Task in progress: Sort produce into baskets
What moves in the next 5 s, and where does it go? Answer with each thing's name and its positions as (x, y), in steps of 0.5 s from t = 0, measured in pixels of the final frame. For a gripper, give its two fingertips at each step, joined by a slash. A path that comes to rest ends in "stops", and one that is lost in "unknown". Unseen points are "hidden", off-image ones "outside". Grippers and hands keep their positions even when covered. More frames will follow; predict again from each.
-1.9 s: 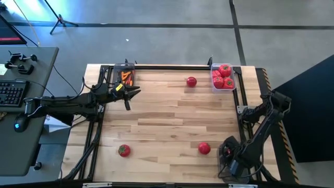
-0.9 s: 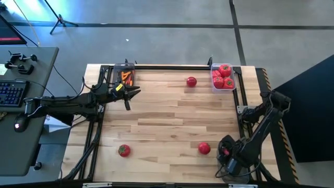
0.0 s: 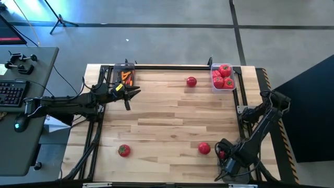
red tomato: (204, 148) (204, 148) hidden hidden hidden hidden (223, 159) hidden hidden hidden hidden
robot's right gripper: (228, 155)/(228, 155) (226, 149)/(226, 149) (206, 151)/(208, 143) (204, 151)/(206, 138) (205, 155)/(205, 142) (205, 158)/(207, 148) (231, 161)/(238, 153) (235, 154)/(243, 148) (234, 155)/(243, 147) (233, 156)/(241, 147) (235, 158)/(243, 148)

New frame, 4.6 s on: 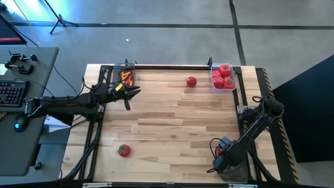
robot's right gripper: (234, 157)/(243, 148) (235, 158)/(243, 148) (235, 158)/(242, 149) (235, 160)/(241, 149) (235, 158)/(242, 148) (233, 160)/(240, 149) (233, 163)/(235, 160) (237, 164)/(237, 164) (236, 164)/(236, 164) (212, 140)/(212, 140) (201, 107)/(202, 106)

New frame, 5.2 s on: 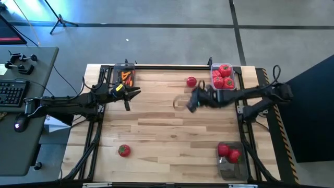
red tomato: (192, 82) (192, 82) (192, 82) (192, 82) (192, 83) hidden hidden hidden (225, 161) (224, 161) (225, 165)
robot's right gripper: (192, 99)/(195, 95) (190, 80)/(199, 77) (187, 81)/(196, 77) (187, 83)/(195, 78) (189, 87)/(195, 83) (196, 115)/(202, 109) (222, 154)/(229, 149) (230, 163)/(236, 158) (223, 166)/(229, 159) (221, 166)/(228, 157) (226, 170)/(231, 161)

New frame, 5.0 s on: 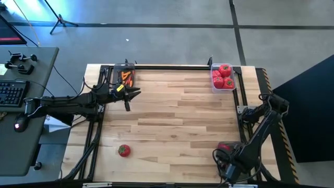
robot's left gripper: (140, 89)/(141, 92) (140, 89)/(141, 92) (140, 89)/(141, 92) (140, 89)/(141, 92) (140, 89)/(141, 92) (140, 89)/(141, 92) (140, 89)/(141, 92) (140, 89)/(141, 92) (141, 105)/(141, 107) (139, 124)/(139, 125) (132, 141)/(131, 144)
robot's right gripper: (226, 170)/(231, 161) (239, 172)/(239, 171) (239, 171)/(239, 171) (234, 169)/(234, 169) (232, 167)/(232, 167) (234, 166)/(234, 166) (237, 161)/(237, 161) (233, 162)/(233, 162) (222, 159)/(222, 159) (211, 150)/(211, 150) (209, 148)/(209, 148)

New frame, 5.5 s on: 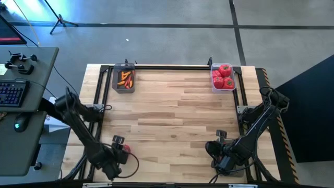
red tomato with green stem: (124, 150) (124, 150) (125, 150) (125, 149) (125, 149) (125, 149) (125, 148) (126, 147) (129, 144) (141, 142) (157, 139)
robot's left gripper: (122, 150)/(119, 156) (120, 149)/(119, 155) (121, 149)/(121, 152) (124, 150)/(123, 154) (123, 149)/(122, 153) (123, 148)/(122, 153) (123, 148)/(122, 153) (121, 147)/(121, 148) (124, 144)/(124, 144) (141, 138)/(141, 138) (158, 135)/(158, 135)
robot's right gripper: (209, 148)/(209, 148) (208, 147)/(208, 147) (208, 147)/(208, 147) (208, 147)/(208, 147) (208, 147)/(208, 147) (208, 147)/(208, 147) (208, 147)/(208, 147) (208, 147)/(208, 147) (206, 147)/(206, 147) (193, 144)/(194, 140) (179, 139)/(180, 128)

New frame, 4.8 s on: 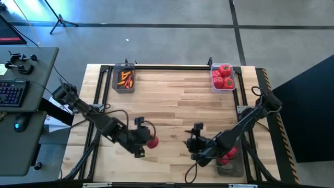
red tomato with green stem: (152, 142) (164, 136) (171, 134) (172, 129) (172, 126) (170, 125) (169, 123) (161, 128) (158, 133) (161, 136) (163, 138)
robot's left gripper: (153, 137)/(153, 137) (166, 131)/(166, 131) (173, 127)/(173, 127) (175, 124)/(175, 124) (175, 124)/(175, 124) (175, 124)/(175, 124) (175, 124)/(175, 124) (175, 126)/(175, 126) (162, 132)/(162, 132) (151, 135)/(151, 135) (149, 140)/(149, 140)
robot's right gripper: (184, 141)/(185, 132) (175, 135)/(177, 125) (175, 130)/(177, 121) (174, 131)/(177, 123) (173, 132)/(176, 123) (173, 130)/(176, 123) (173, 128)/(175, 125) (174, 127)/(174, 126) (174, 133)/(174, 133) (170, 131)/(170, 130) (168, 140)/(168, 130)

